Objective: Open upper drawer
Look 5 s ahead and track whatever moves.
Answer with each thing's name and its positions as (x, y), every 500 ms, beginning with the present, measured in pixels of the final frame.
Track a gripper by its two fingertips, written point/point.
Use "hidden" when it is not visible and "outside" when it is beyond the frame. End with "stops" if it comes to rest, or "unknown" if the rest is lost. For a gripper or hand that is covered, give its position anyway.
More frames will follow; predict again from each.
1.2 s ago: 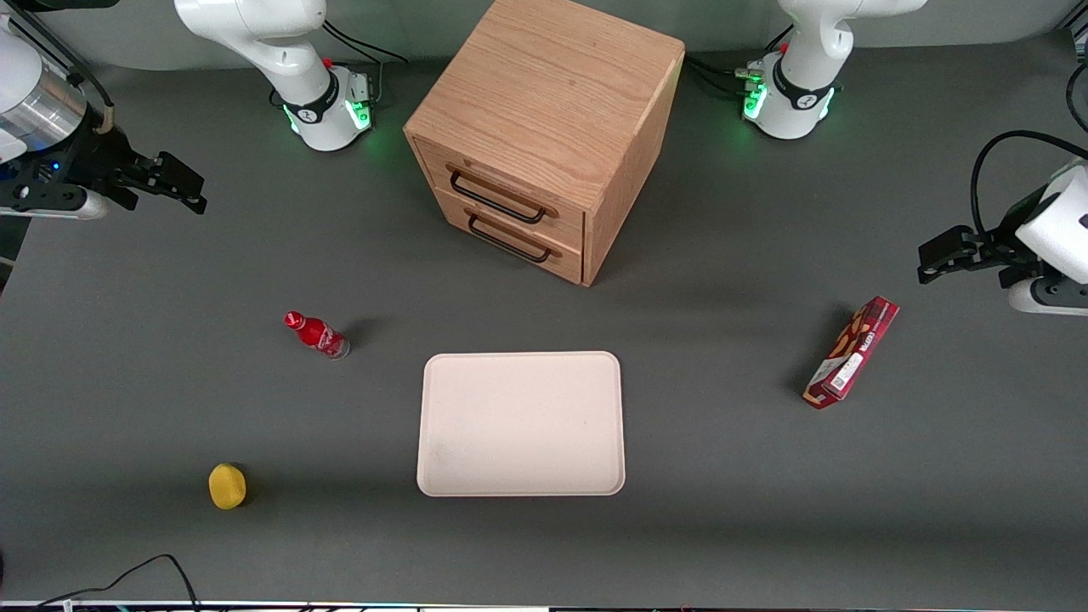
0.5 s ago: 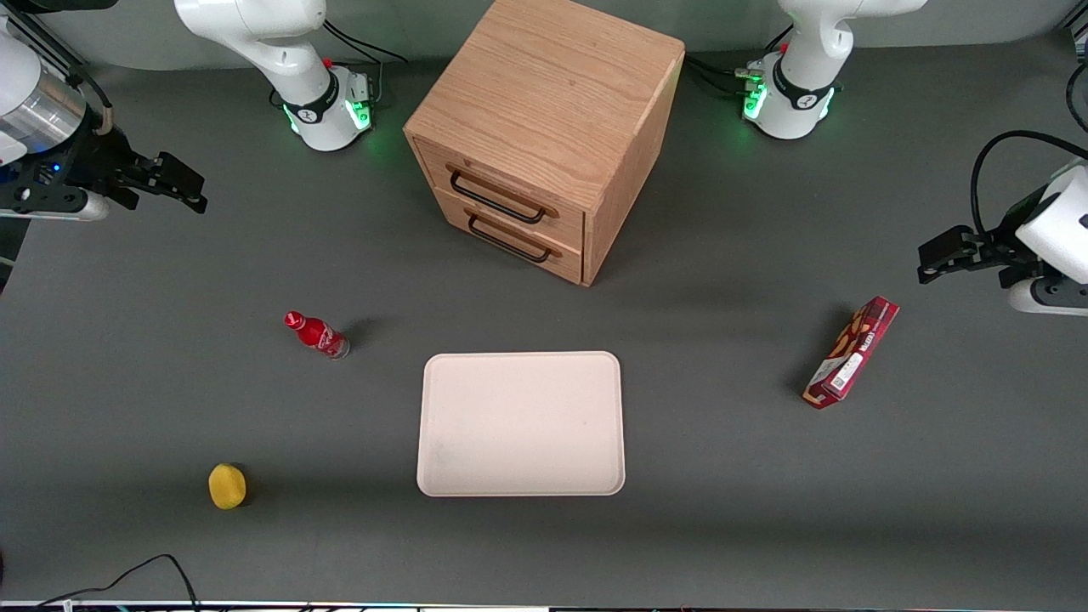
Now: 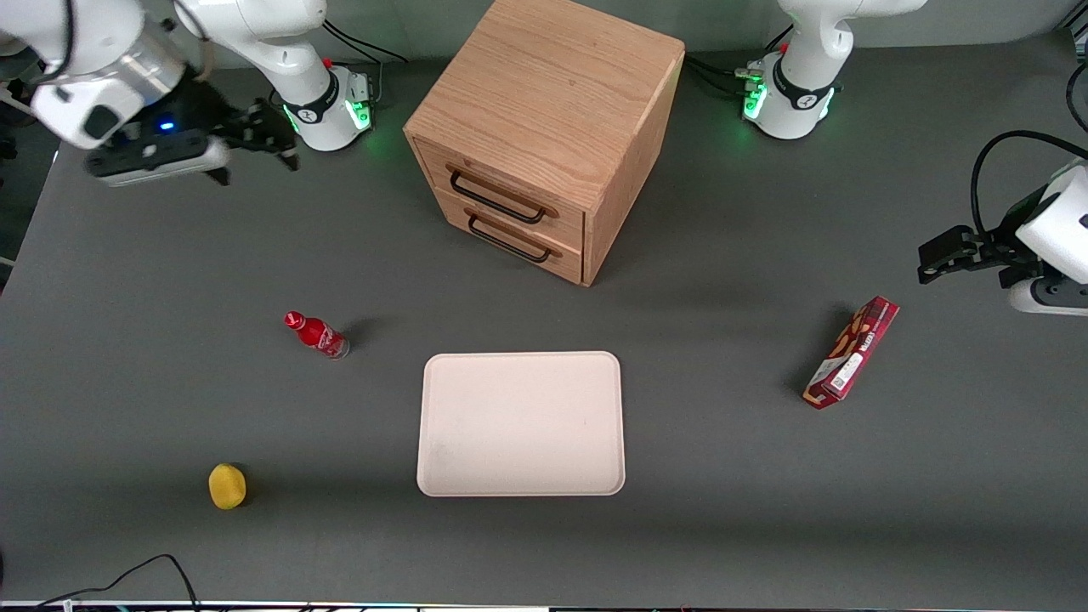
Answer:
upper wooden drawer with black handle: (534, 138) (534, 138) (534, 138) (534, 138) (533, 139) (530, 144) (528, 148) (509, 179) (489, 212) (472, 240) (464, 253)
gripper: (232, 180)/(295, 165) (355, 189)/(401, 143) (430, 227)/(459, 176) (460, 250)/(488, 203) (475, 242)/(501, 196) (476, 243)/(502, 199) (471, 251)/(497, 207) (448, 293)/(477, 251) (417, 334)/(446, 291) (382, 362)/(412, 321) (369, 357)/(399, 312)

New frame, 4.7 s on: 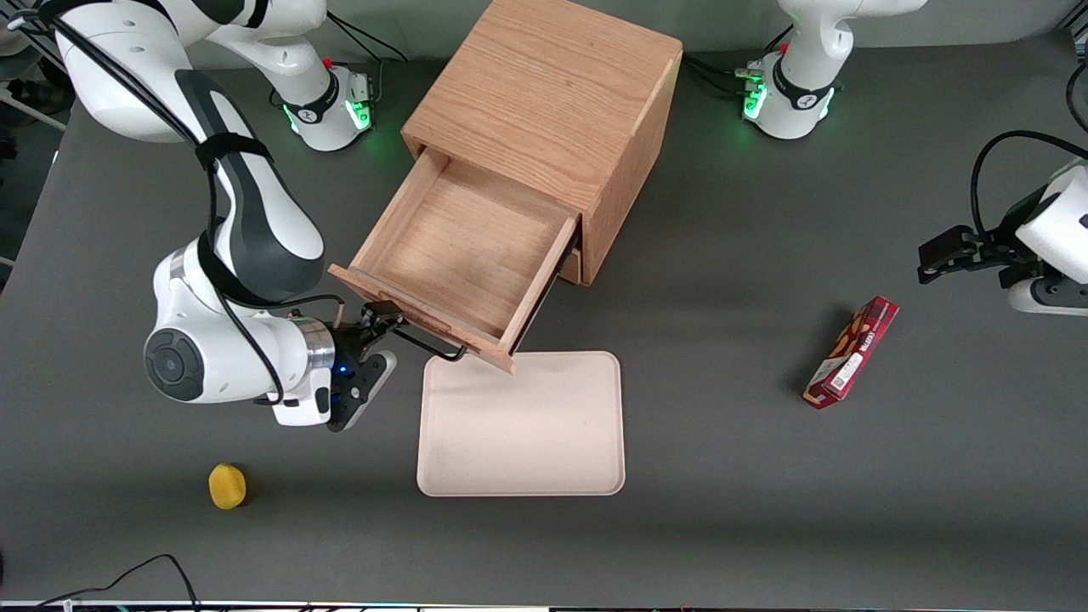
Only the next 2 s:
gripper: (375, 366)/(405, 323) (351, 341)/(385, 293) (247, 237)/(310, 201) (148, 221)/(216, 211) (188, 243)/(245, 244)

